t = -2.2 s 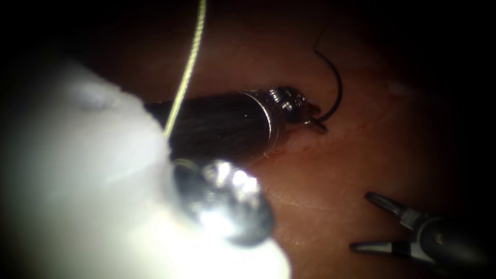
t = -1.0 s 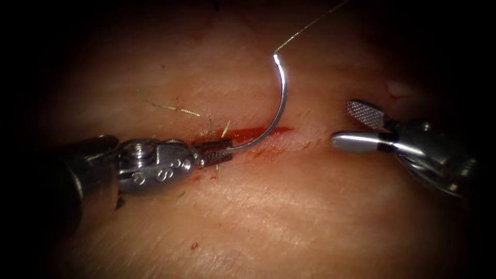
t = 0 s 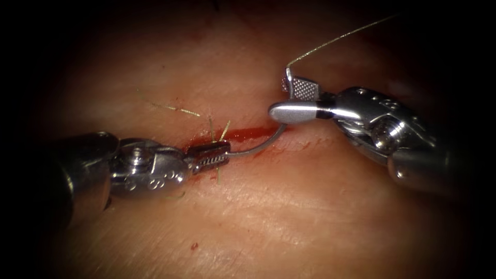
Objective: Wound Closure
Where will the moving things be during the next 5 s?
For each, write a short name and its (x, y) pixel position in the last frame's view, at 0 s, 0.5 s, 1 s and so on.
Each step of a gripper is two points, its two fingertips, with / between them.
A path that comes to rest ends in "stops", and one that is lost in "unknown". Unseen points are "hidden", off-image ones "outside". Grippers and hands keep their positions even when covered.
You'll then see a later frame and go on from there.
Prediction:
curved suture needle: (275, 124) (284, 128) (268, 132) (252, 139) (239, 162) (235, 176) (244, 168) (254, 155) (261, 147) (262, 144) (264, 143)
green suture thread: (339, 36) (352, 55) (355, 66) (355, 84) (353, 115) (353, 131) (348, 105) (343, 69) (335, 51) (330, 50) (331, 49)
left gripper: (229, 144)/(229, 160) (235, 146)/(233, 160) (234, 134)/(236, 181) (235, 129)/(239, 196) (243, 147)/(243, 193) (240, 165)/(243, 186) (250, 158)/(251, 173) (263, 146)/(261, 158) (272, 141)/(273, 152) (276, 141)/(279, 152) (278, 140)/(281, 150)
right gripper: (282, 83)/(270, 111) (275, 104)/(274, 116) (268, 106)/(269, 123) (256, 116)/(258, 137) (244, 145)/(249, 165) (239, 160)/(246, 179) (250, 139)/(246, 171) (263, 110)/(247, 158) (294, 87)/(262, 136) (301, 79)/(262, 121) (279, 91)/(263, 105)

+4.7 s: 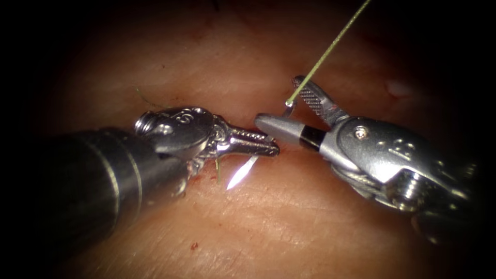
curved suture needle: (263, 144) (287, 124) (305, 93) (276, 85) (265, 80) (258, 84) (260, 107) (261, 121) (262, 129) (263, 138) (264, 141)
green suture thread: (330, 50) (349, 45) (354, 38) (314, 39) (306, 39) (308, 33) (327, 64) (335, 84) (335, 97) (335, 111) (337, 112)
left gripper: (276, 141)/(279, 152) (263, 125)/(275, 161) (246, 119)/(264, 172) (256, 147)/(261, 163) (260, 152)/(263, 164) (257, 153)/(260, 166) (253, 150)/(258, 166) stops
right gripper: (295, 79)/(256, 119) (295, 77)/(283, 92) (299, 55)/(294, 72) (262, 51)/(260, 69) (250, 51)/(248, 68) (243, 57)/(242, 74) (241, 78)/(239, 94) (241, 93)/(239, 107) (243, 103)/(241, 116) (245, 112)/(243, 126) (246, 116)/(244, 130)

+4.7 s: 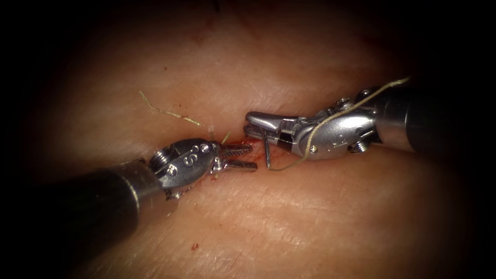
curved suture needle: (263, 141) (264, 140) (264, 140) (266, 129) (268, 115) (268, 105) (265, 93) (261, 83) (256, 82) (249, 85) (244, 88)
green suture thread: (336, 116) (338, 109) (340, 102) (341, 88) (338, 72) (335, 55) (320, 48) (299, 45) (291, 38) (272, 35) (252, 32)
left gripper: (253, 148)/(257, 167) (254, 150)/(259, 168) (255, 151)/(260, 169) (258, 156)/(263, 173) (259, 158)/(264, 176) (258, 159)/(263, 176) (258, 159)/(263, 176) (258, 159)/(263, 176) (258, 160)/(263, 177) (257, 161)/(261, 178) (253, 161)/(258, 178)
right gripper: (246, 116)/(244, 129) (246, 117)/(244, 130) (246, 117)/(244, 131) (247, 104)/(245, 118) (248, 89)/(247, 104) (249, 82)/(248, 97) (249, 74)/(247, 89) (246, 64)/(245, 79) (242, 58)/(241, 73) (234, 60)/(234, 75) (226, 64)/(226, 77)

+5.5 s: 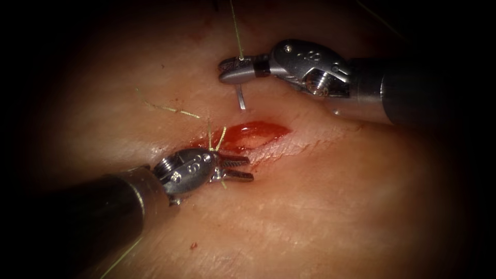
curved suture needle: (240, 90) (243, 86) (243, 83) (243, 82) (243, 83) (244, 91) (246, 101) (248, 111) (249, 119) (249, 119) (249, 125)
green suture thread: (236, 28) (237, 26) (240, 22) (240, 19) (239, 16) (238, 19) (242, 25) (246, 31) (249, 35) (249, 35) (247, 38)
right gripper: (219, 65)/(219, 78) (222, 57)/(221, 71) (222, 51)/(222, 64) (223, 50)/(222, 61) (224, 55)/(223, 63) (225, 68)/(224, 77) (228, 72)/(227, 88) (231, 75)/(230, 99) (235, 73)/(233, 103) (237, 57)/(232, 84) (236, 74)/(235, 84)

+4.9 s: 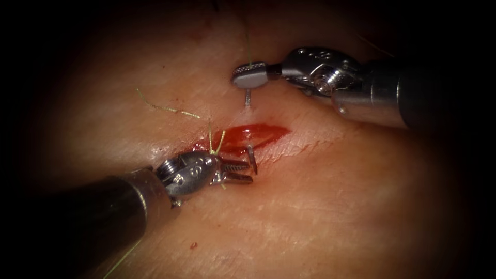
curved suture needle: (249, 123) (250, 131) (251, 139) (251, 141) (252, 139) (254, 139) (253, 142) (261, 161) (285, 166) (288, 102) (278, 26)
green suture thread: (248, 37) (244, 44) (240, 50) (239, 52) (241, 52) (237, 53) (228, 62) (234, 69) (255, 81) (281, 63) (259, 66)
left gripper: (248, 165)/(252, 180) (243, 164)/(248, 189) (238, 163)/(245, 199) (246, 159)/(252, 200) (261, 153)/(265, 192) (268, 146)/(272, 177) (270, 156)/(270, 169) (277, 175)/(278, 191) (300, 182)/(303, 200) (303, 119)/(307, 139) (288, 37)/(293, 55)
right gripper: (233, 72)/(232, 81) (248, 81)/(248, 96) (264, 90)/(265, 112) (281, 98)/(283, 123) (295, 104)/(297, 129) (294, 104)/(297, 128) (305, 103)/(307, 128) (332, 120)/(336, 147) (334, 131)/(338, 159) (327, 118)/(330, 144) (329, 109)/(332, 133)

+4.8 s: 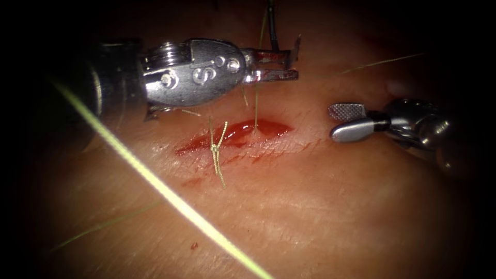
curved suture needle: (279, 40) (277, 6) (274, 80) (278, 124) (283, 137) (286, 139) (295, 140) (302, 141) (303, 144) (300, 147) (295, 150)
green suture thread: (258, 66) (260, 66) (256, 66) (253, 72) (256, 76) (257, 75) (260, 70) (262, 66) (263, 64) stops
left gripper: (292, 56)/(298, 75) (282, 8)/(286, 24) (288, 105)/(289, 124) (289, 152)/(288, 168) (291, 166)/(288, 182) (291, 165)/(287, 186) (288, 152)/(279, 202) (281, 143)/(270, 208) (262, 146)/(259, 177) (249, 145)/(251, 153) (247, 140)/(248, 145)
right gripper: (329, 110)/(331, 135) (330, 107)/(333, 131) (332, 101)/(336, 123) (316, 96)/(322, 113) (278, 102)/(286, 117) (275, 108)/(282, 121) (282, 104)/(286, 115) (288, 102)/(290, 110) (288, 102)/(290, 111) (285, 102)/(288, 113) (281, 104)/(283, 115)

